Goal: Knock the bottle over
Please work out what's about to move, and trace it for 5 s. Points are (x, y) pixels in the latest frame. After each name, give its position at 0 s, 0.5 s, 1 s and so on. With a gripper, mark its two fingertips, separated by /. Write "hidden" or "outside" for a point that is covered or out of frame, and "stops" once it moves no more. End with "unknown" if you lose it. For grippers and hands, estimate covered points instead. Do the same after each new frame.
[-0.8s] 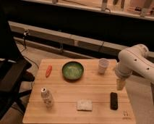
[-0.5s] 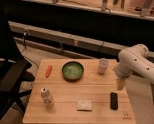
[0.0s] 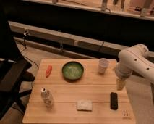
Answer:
robot's right gripper: (119, 89)/(115, 72) (119, 90)/(115, 72) (119, 89)/(115, 72) (118, 90)/(114, 72) (118, 90)/(113, 72) (117, 90)/(112, 72) (116, 90)/(110, 72) (115, 90)/(109, 72) (114, 90)/(108, 72) (114, 90)/(107, 72) (109, 85)/(105, 77)

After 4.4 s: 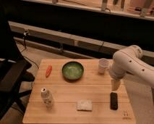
robot's right gripper: (114, 90)/(107, 72) (111, 86)/(106, 75) (95, 84)/(94, 83) (85, 86)/(85, 85) (89, 86)/(88, 86) (82, 87)/(81, 86) (83, 88)/(82, 87) (79, 89)/(78, 88) (76, 90)/(75, 89) (73, 92)/(72, 91) (70, 93)/(69, 93)

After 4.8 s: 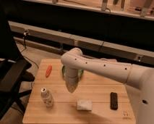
robot's right gripper: (72, 93)/(71, 92) (69, 94)/(68, 93) (67, 97)/(65, 97) (63, 99)/(62, 99) (61, 100)/(60, 100) (60, 100)/(59, 100) (59, 100)/(58, 100) (58, 100)/(57, 100) (58, 100)/(56, 100) (57, 100)/(55, 100) (56, 99)/(55, 99)

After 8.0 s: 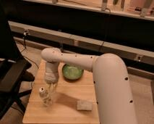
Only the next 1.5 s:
robot's right gripper: (53, 95)/(52, 95) (53, 95)/(52, 95) (51, 94)/(50, 94) (49, 94)/(48, 94)

